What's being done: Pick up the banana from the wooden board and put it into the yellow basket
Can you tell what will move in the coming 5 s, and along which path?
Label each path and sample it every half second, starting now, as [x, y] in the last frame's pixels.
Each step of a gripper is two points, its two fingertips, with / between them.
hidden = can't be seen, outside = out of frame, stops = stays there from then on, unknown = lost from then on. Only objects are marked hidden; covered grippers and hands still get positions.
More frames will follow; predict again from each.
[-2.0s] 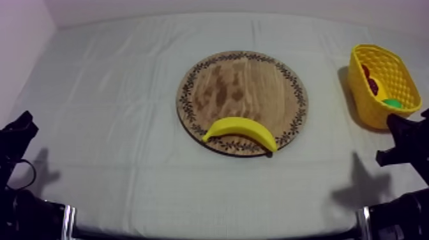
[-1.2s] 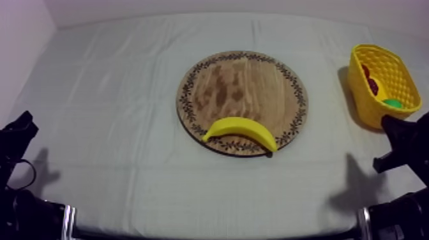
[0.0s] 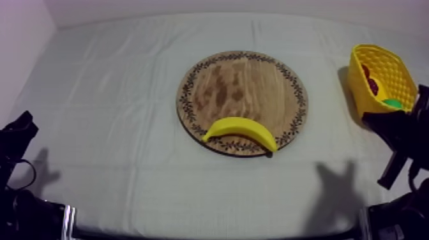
yellow banana: [241, 130] [241, 130] [241, 130] [241, 130] [241, 130] [241, 130] [241, 130] [241, 130] [241, 122] [242, 112] [242, 101]
robot's right gripper: [367, 115]/[367, 115] [356, 67]/[356, 67] [306, 31]/[308, 25] [274, 41]/[277, 28] [261, 64]/[273, 5] [252, 96]/[264, 40] [255, 138]/[263, 90] [241, 144]/[250, 101] [235, 136]/[244, 101] [240, 131]/[244, 115] [240, 102]/[244, 86]

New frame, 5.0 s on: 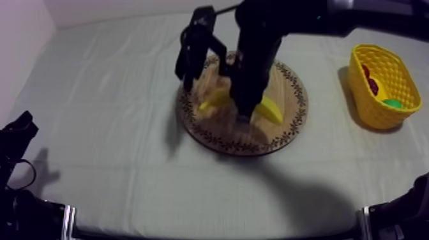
yellow banana: [242, 101] [277, 71] [312, 40] [347, 10] [366, 35] [384, 60] [394, 77] [389, 85] [385, 92] stops
robot's right gripper: [240, 102]/[244, 86] [240, 35]/[247, 17] [272, 19]/[281, 6] [343, 11]/[355, 4] [401, 28]/[412, 26] [401, 41]/[413, 39] [381, 68]/[399, 65] [371, 71]/[402, 67] [383, 62]/[407, 59] [396, 55]/[407, 54] [409, 66]/[409, 65]

